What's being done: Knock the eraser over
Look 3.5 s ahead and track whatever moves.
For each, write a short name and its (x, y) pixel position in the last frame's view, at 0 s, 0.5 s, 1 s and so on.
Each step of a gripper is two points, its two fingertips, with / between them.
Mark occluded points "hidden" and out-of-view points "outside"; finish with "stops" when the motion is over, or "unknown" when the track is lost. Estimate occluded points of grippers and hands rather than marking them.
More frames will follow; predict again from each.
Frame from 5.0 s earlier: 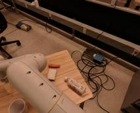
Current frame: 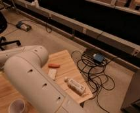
black eraser: hidden hidden hidden hidden hidden hidden (29, 82) (31, 81)
robot's right gripper: (10, 81)/(14, 67) (10, 85)/(16, 70) (4, 93)/(13, 77) (4, 92)/(10, 80) (7, 88)/(13, 77) (6, 94)/(15, 78) (12, 103)/(24, 86) (11, 107)/(24, 89)

